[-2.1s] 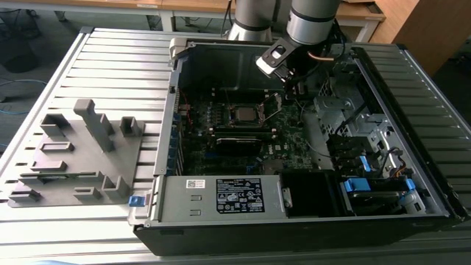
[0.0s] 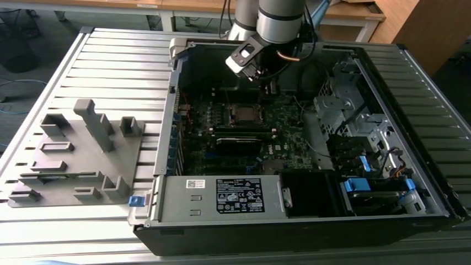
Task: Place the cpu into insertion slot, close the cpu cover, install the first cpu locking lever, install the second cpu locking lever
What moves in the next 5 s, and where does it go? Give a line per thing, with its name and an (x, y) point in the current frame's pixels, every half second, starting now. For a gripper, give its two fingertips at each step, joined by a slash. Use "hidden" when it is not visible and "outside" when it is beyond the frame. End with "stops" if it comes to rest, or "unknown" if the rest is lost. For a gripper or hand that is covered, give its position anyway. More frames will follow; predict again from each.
gripper: (264, 101)/(264, 101) (263, 101)/(263, 101) (262, 101)/(262, 101) (260, 102)/(260, 101) (260, 102)/(260, 101) (259, 102)/(259, 101) (254, 102)/(254, 102) (251, 102)/(251, 102) stops

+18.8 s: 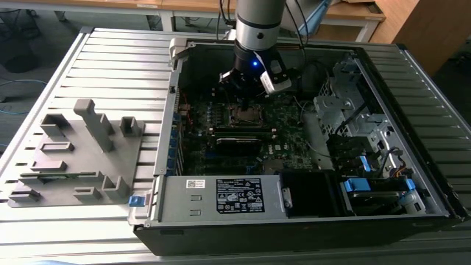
gripper: (246, 106)/(245, 106) (244, 106)/(244, 106) (242, 107)/(242, 107) (240, 108)/(240, 108) (239, 110)/(238, 110) stops

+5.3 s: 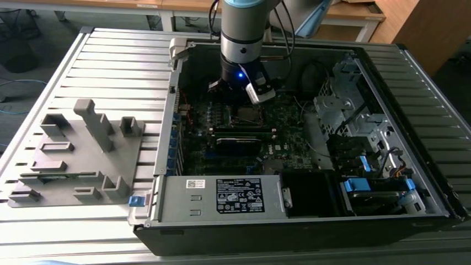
gripper: (236, 111)/(236, 111) (236, 112)/(236, 112) (236, 112)/(236, 112) (236, 111)/(236, 111) (236, 110)/(236, 110) (237, 107)/(236, 107) (237, 105)/(237, 105) (237, 105)/(237, 105) (238, 105)/(238, 105) (242, 104)/(242, 104) (246, 104)/(246, 104)

